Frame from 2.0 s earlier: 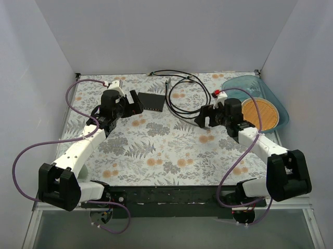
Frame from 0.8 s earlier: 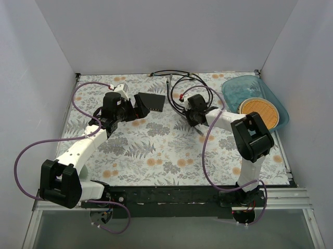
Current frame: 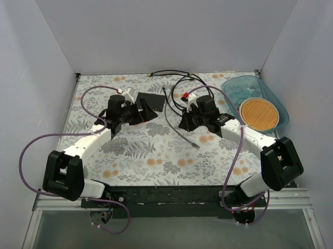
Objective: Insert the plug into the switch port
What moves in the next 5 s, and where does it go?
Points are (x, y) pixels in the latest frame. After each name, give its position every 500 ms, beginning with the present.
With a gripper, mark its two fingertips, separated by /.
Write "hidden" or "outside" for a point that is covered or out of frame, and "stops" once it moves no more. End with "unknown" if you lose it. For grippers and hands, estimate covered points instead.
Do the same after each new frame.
grey ethernet cable: (171, 125) (171, 125) (172, 124) (177, 119) (176, 118) (169, 117) (162, 116) (161, 116) (161, 118) (167, 125) (169, 128)
robot's left gripper: (144, 119)/(157, 115) (151, 126)/(164, 121) (148, 127)/(162, 122) (147, 127)/(161, 123) (158, 121)/(174, 121) (165, 115)/(180, 126) (164, 115)/(177, 133) (174, 118)/(183, 137) (182, 129)/(182, 130) (184, 124)/(185, 124) (173, 109)/(173, 110)
robot's right gripper: (179, 126)/(179, 126) (179, 135)/(187, 131) (194, 146)/(200, 143) (198, 144)/(198, 144) (188, 133)/(188, 133) (185, 128)/(185, 128) (184, 133)/(184, 133) (185, 134)/(185, 134) (187, 133)/(187, 132) (188, 119)/(202, 106) (184, 114)/(198, 103)

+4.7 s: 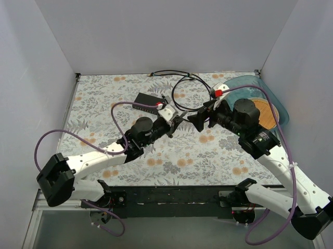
grey ethernet cable: (170, 128) (169, 128) (172, 130) (172, 130) (173, 131) (174, 133) (175, 135) (175, 134) (177, 132) (186, 136) (186, 136)
robot's left gripper: (182, 118)/(183, 118) (171, 110)/(172, 111) (176, 113)/(177, 114) (177, 114)/(178, 115) (164, 108)/(180, 118) (164, 107)/(174, 118) (171, 118)/(176, 124) (175, 121)/(177, 124) (169, 116)/(169, 116) (168, 114)/(169, 114) (176, 138)/(192, 144)
robot's right gripper: (188, 116)/(202, 104) (181, 114)/(194, 102) (175, 115)/(183, 103) (172, 110)/(174, 105) (172, 108)/(172, 108) (168, 122)/(168, 122) (170, 128)/(170, 128) (171, 128)/(171, 128) (174, 133)/(174, 117) (177, 125)/(184, 111) (202, 114)/(217, 111)

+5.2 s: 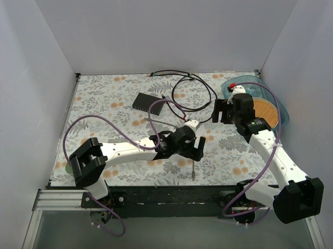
grey ethernet cable: (186, 136) (186, 136) (186, 136) (197, 130) (183, 109) (186, 117) (184, 119) (188, 128) (194, 143) stops
robot's left gripper: (187, 149)/(202, 155) (189, 169)/(199, 174) (190, 173)/(198, 177) (188, 173)/(189, 173) (170, 140)/(170, 140) (167, 146)/(168, 147) (168, 145)/(169, 145) (167, 144)/(168, 144) (163, 131)/(171, 133) (162, 120)/(170, 120) (166, 121)/(170, 121)
robot's right gripper: (212, 115)/(228, 114) (212, 116)/(228, 116) (212, 116)/(227, 116) (211, 117)/(226, 116) (199, 121)/(211, 113) (175, 142)/(182, 126) (172, 148)/(178, 133) (171, 145)/(171, 143) (171, 139)/(171, 139) (173, 132)/(173, 132) (172, 130)/(172, 130)

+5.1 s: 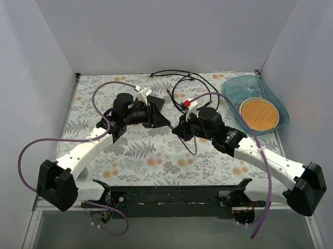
black network switch: (149, 104) (149, 104) (149, 104) (149, 104) (149, 104) (149, 104) (149, 104) (149, 104) (150, 105) (152, 112) (157, 125)
grey ethernet cable: (193, 145) (193, 145) (193, 145) (193, 144) (191, 145) (190, 146) (191, 141) (190, 134) (190, 132) (191, 134) (193, 136)
robot's left gripper: (166, 122)/(170, 122) (169, 122)/(169, 122) (166, 121)/(167, 121) (165, 120)/(167, 120) (166, 119)/(167, 119) (155, 115)/(169, 112) (128, 102)/(142, 93) (130, 100)/(144, 94) (136, 99)/(148, 93) (138, 115)/(151, 111) (144, 134)/(158, 129)
robot's right gripper: (172, 130)/(172, 130) (173, 129)/(173, 129) (171, 131)/(179, 125) (171, 130)/(178, 124) (170, 126)/(170, 126) (168, 123)/(168, 123) (173, 108)/(173, 108) (170, 108)/(170, 108) (168, 109)/(168, 109) (167, 111)/(167, 111) (168, 116)/(168, 116)

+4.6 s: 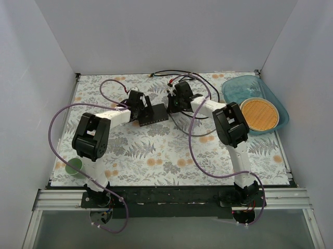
black network switch: (153, 115) (159, 129) (157, 137) (156, 137) stops
grey ethernet cable: (191, 135) (194, 136) (199, 142) (201, 157) (201, 167) (199, 169) (197, 171) stops
robot's left gripper: (138, 118)/(152, 114) (146, 139)/(161, 134) (141, 139)/(157, 133) (138, 136)/(155, 133) (141, 130)/(157, 127) (143, 133)/(159, 130) stops
robot's right gripper: (167, 112)/(167, 112) (166, 117)/(166, 117) (174, 119)/(174, 119) (179, 136)/(179, 136) (170, 149)/(170, 149) (166, 154)/(166, 154) stops

